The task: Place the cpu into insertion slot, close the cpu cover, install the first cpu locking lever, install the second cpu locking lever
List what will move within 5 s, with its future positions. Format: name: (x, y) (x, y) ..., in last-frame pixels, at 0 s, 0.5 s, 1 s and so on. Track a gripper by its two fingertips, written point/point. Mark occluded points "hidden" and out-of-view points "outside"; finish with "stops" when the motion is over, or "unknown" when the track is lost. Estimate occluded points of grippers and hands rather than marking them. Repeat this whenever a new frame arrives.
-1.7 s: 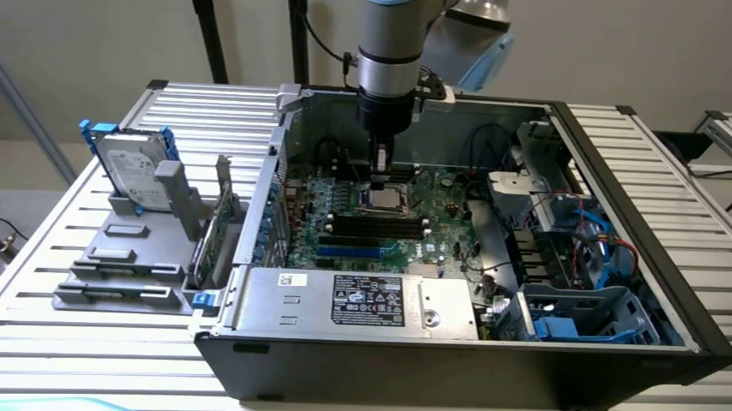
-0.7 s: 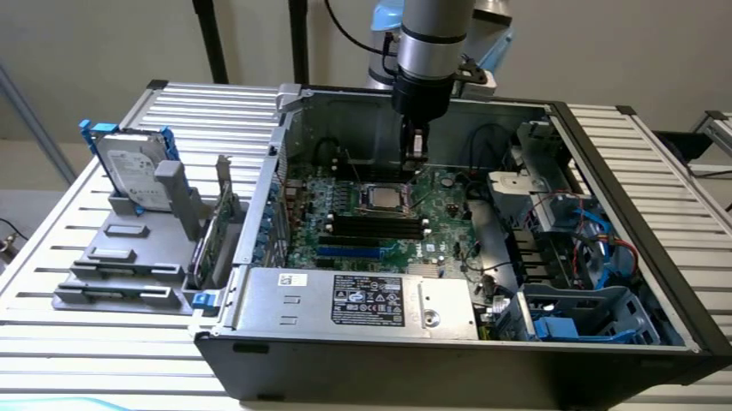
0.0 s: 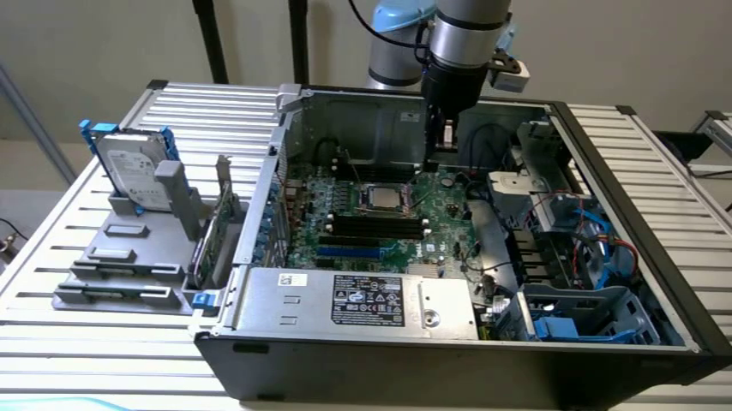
metal cpu cover: (420, 188) (420, 188) (420, 188) (420, 188) (418, 187) (413, 186) (408, 185) (402, 186) (396, 186) (389, 192) (388, 193)
gripper: (428, 173)/(428, 173) (443, 173)/(443, 173) (452, 177)/(452, 176) (450, 181)/(450, 181) (446, 186)/(446, 185) (437, 187)/(437, 187) (429, 186)/(429, 186) (420, 186)/(420, 185) (411, 185)/(411, 185) (402, 184)/(402, 184) (392, 184)/(392, 184)

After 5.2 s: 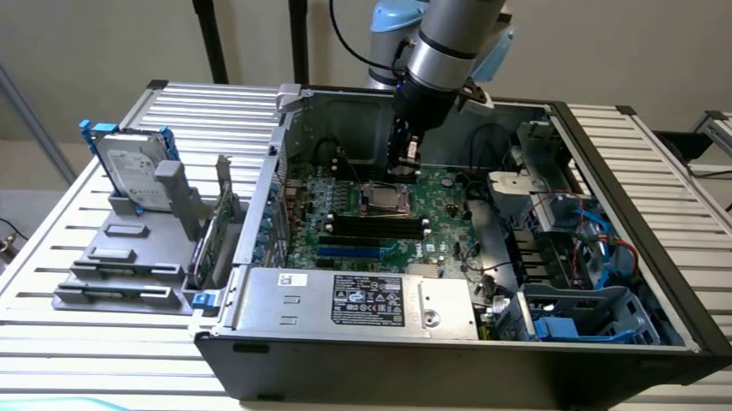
gripper: (387, 184)/(387, 184) (377, 186)/(377, 185) (371, 190)/(371, 189) (368, 194)/(368, 193) (365, 197)/(365, 197) (364, 200)/(364, 200) (363, 202)/(363, 202) (362, 204)/(362, 203) (362, 201)/(362, 200) (359, 197)/(359, 196) (349, 196)/(349, 196)

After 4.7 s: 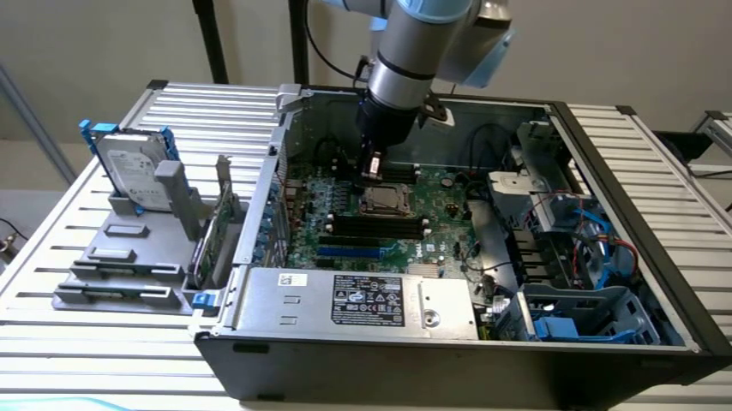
gripper: (355, 196)/(355, 196) (347, 196)/(347, 196) (347, 196)/(347, 196) (347, 196)/(347, 196) (347, 196)/(347, 196) (343, 194)/(343, 194) (341, 191)/(342, 191) (340, 187)/(340, 187) (339, 183)/(339, 183) (338, 179)/(338, 179) (337, 175)/(337, 174)

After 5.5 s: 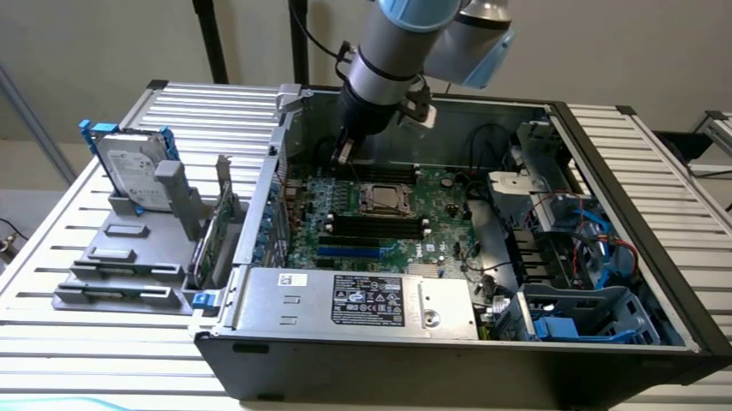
metal cpu locking lever: (353, 168) (353, 168) (354, 168) (355, 167) (356, 167) (358, 167) (364, 168) (373, 171) stops
gripper: (337, 170)/(337, 170) (337, 166)/(337, 166) (336, 162)/(336, 161) (336, 159)/(336, 158) (338, 158)/(338, 158) (342, 158)/(342, 158) (350, 159)/(351, 158) (355, 161)/(355, 161) (356, 164)/(357, 164) stops

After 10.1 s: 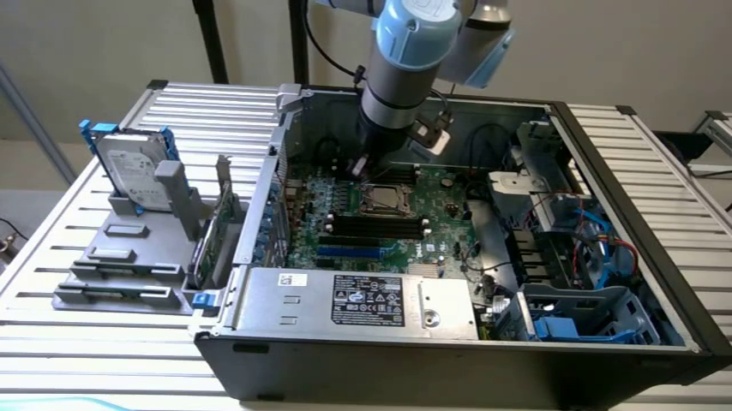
gripper: (366, 179)/(366, 179) (368, 180)/(368, 180) (371, 181)/(371, 180) (372, 181)/(372, 181) (372, 181)/(372, 181) (375, 181)/(375, 181) (377, 182)/(378, 182) (380, 183)/(380, 182) stops

